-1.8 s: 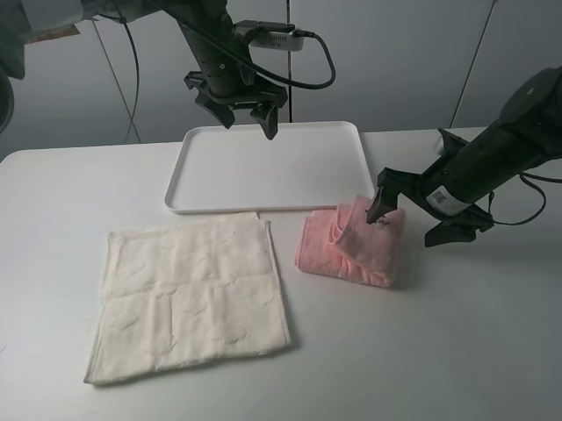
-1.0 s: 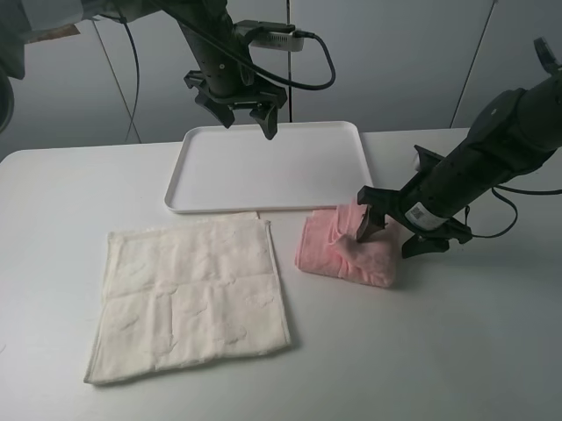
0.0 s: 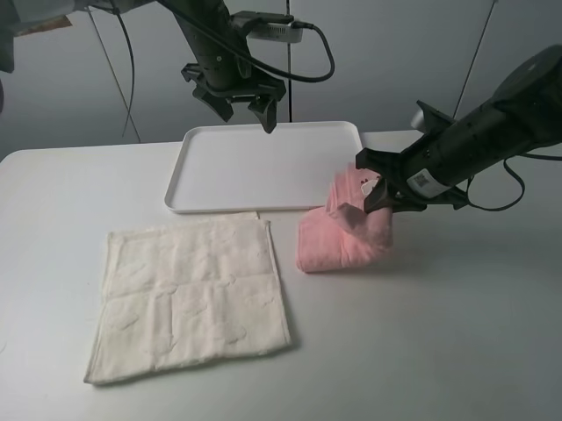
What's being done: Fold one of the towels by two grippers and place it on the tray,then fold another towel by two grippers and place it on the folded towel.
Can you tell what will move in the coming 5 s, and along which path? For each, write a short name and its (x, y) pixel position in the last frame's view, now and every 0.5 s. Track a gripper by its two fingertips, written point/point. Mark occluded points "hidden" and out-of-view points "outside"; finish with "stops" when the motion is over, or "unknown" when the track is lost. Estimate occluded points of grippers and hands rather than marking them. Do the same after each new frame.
pink towel: (345, 225) (321, 127) (261, 107) (277, 141) (284, 159) (285, 161) (285, 160) (287, 160) stops
left gripper: (227, 121)/(269, 132) (161, 36)/(211, 50) (100, 25)/(151, 37) (98, 25)/(149, 36) (100, 34)/(151, 45) (102, 35)/(152, 46) (102, 35)/(152, 46) (102, 35)/(152, 46) (98, 35)/(148, 46) (70, 44)/(118, 57) (42, 87)/(76, 104)
right gripper: (365, 208)/(369, 211) (330, 105)/(333, 110) (268, 85)/(271, 90) (281, 119)/(284, 124) (292, 142)/(297, 145) (278, 148)/(313, 148) (266, 144)/(309, 143) (265, 142)/(313, 137) (275, 132)/(322, 120) (284, 119)/(332, 102) (278, 120)/(327, 101)

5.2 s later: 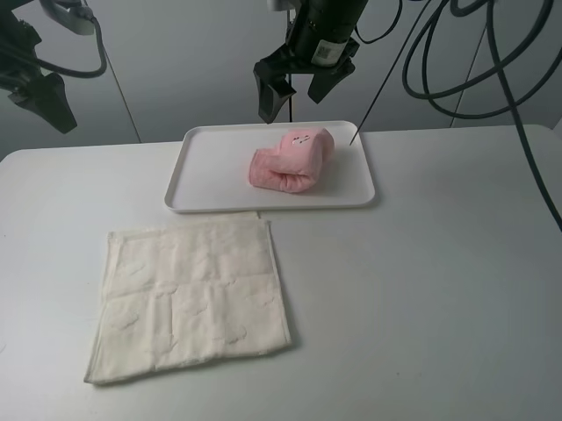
left gripper: (42, 114)/(66, 132) (46, 193)/(59, 210) (72, 255)/(82, 272) (98, 285)/(105, 303) (89, 320)/(24, 326) (76, 355)/(6, 379) (67, 410)/(5, 419) (84, 402)/(14, 419) (92, 413)/(31, 419) (93, 416)/(37, 419) (94, 418)/(42, 419)
right gripper: (268, 123)/(317, 103) (297, 185)/(329, 161) (299, 233)/(335, 207) (283, 239)/(325, 212) (298, 305)/(335, 284) (275, 340)/(301, 329) (280, 346)/(287, 338) (288, 352)/(274, 348) (285, 352)/(270, 348) (274, 350)/(259, 345) (277, 352)/(259, 349)

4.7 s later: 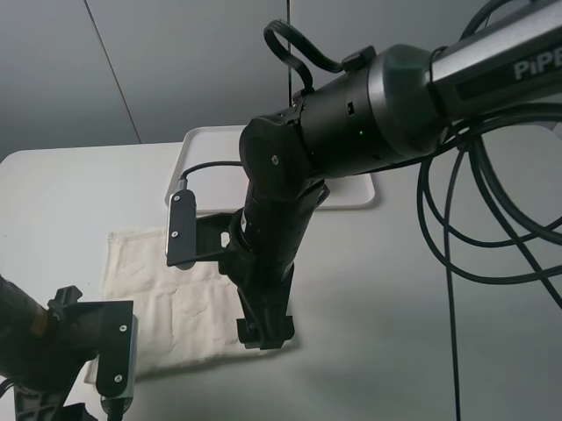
left gripper: (93, 418)/(40, 419) (94, 418)/(44, 419) (95, 419)/(48, 419) (96, 419)/(49, 419) (97, 418)/(49, 419) (97, 418)/(49, 419) (97, 418)/(49, 419) (97, 418)/(49, 419) (99, 410)/(50, 419) (103, 395)/(53, 419) (109, 379)/(58, 419)
right gripper: (270, 349)/(255, 344) (281, 354)/(261, 351) (292, 359)/(268, 359) (308, 384)/(283, 382) (319, 398)/(295, 392) (324, 404)/(300, 398) (316, 402)/(291, 384) (306, 399)/(280, 360) (300, 399)/(273, 349) (295, 401)/(269, 350) (291, 399)/(267, 347)

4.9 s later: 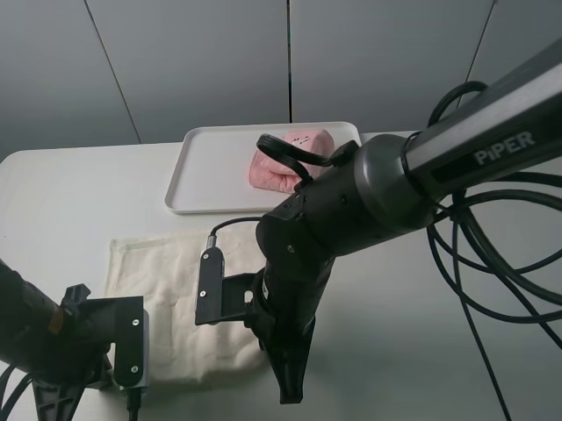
cream towel: (188, 308) (192, 300) (197, 293) (204, 284) (209, 282) (207, 282) (198, 278) (202, 276) (217, 276) stops
left gripper: (107, 382)/(54, 419) (117, 362)/(76, 408) (126, 342)/(97, 395) (124, 312)/(89, 370) (115, 306)/(90, 354) (103, 284)/(98, 313) (93, 269)/(93, 296) (93, 260)/(97, 288) (108, 258)/(112, 285) (102, 268)/(123, 285) (91, 280)/(133, 287)
right gripper: (292, 403)/(266, 351) (288, 381)/(273, 330) (285, 359)/(279, 309) (275, 341)/(281, 293) (273, 314)/(284, 276) (255, 282)/(267, 262) (243, 281)/(256, 261) (239, 272)/(254, 261) (230, 272)/(254, 275) (243, 262)/(280, 257) (261, 251)/(312, 234)

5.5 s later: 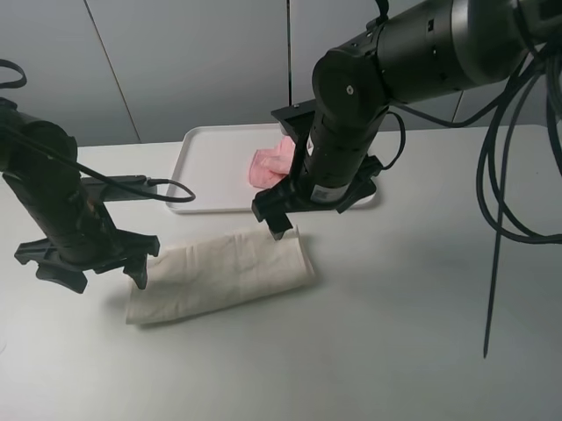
cream towel: (220, 276) (220, 277) (220, 277) (220, 277) (220, 277) (219, 277) (216, 276) (215, 276) (209, 271) (206, 270) (202, 273)
left gripper: (81, 292)/(142, 289) (87, 299)/(146, 296) (88, 302)/(146, 299) (89, 302)/(147, 299) (89, 302)/(147, 299) (89, 302)/(147, 299) (90, 300)/(147, 299) (90, 299)/(147, 299) stops
right gripper: (278, 239)/(342, 211) (279, 241)/(342, 213) (278, 248)/(340, 221) (273, 267)/(330, 242) (276, 270)/(324, 246) (277, 270)/(314, 254) (277, 266)/(284, 261) (276, 263)/(283, 259) (268, 240)/(274, 236) (256, 241)/(262, 237) (243, 244)/(250, 240)

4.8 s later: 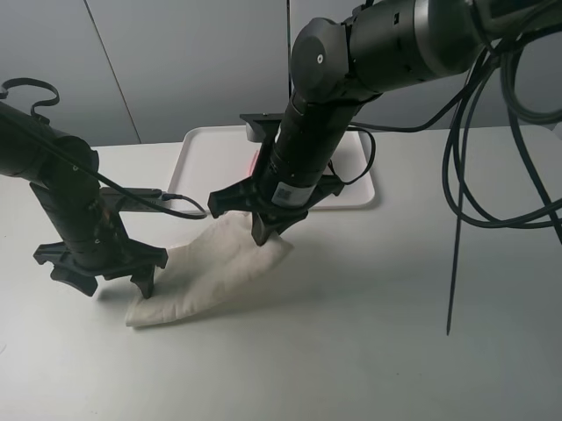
cream towel: (207, 272) (190, 276) (182, 286) (178, 283) (168, 280) (158, 276) (159, 271) (175, 265) (184, 263) stops
left gripper: (91, 296)/(148, 298) (92, 294)/(147, 297) (92, 293)/(147, 298) (93, 292)/(147, 298) (64, 282)/(121, 286) (34, 271)/(95, 273) (23, 268)/(85, 269) (34, 274)/(94, 274) (49, 273)/(106, 271) (72, 274)/(126, 274) (77, 277)/(131, 278)
right gripper: (259, 245)/(265, 240) (210, 243)/(216, 239) (192, 267)/(198, 264) (179, 249)/(184, 246) (178, 249)/(183, 246) (178, 250)/(183, 247) (193, 246)/(199, 242) (214, 237)/(220, 233) (221, 234)/(227, 231) (219, 237)/(225, 233) (218, 238)/(224, 234)

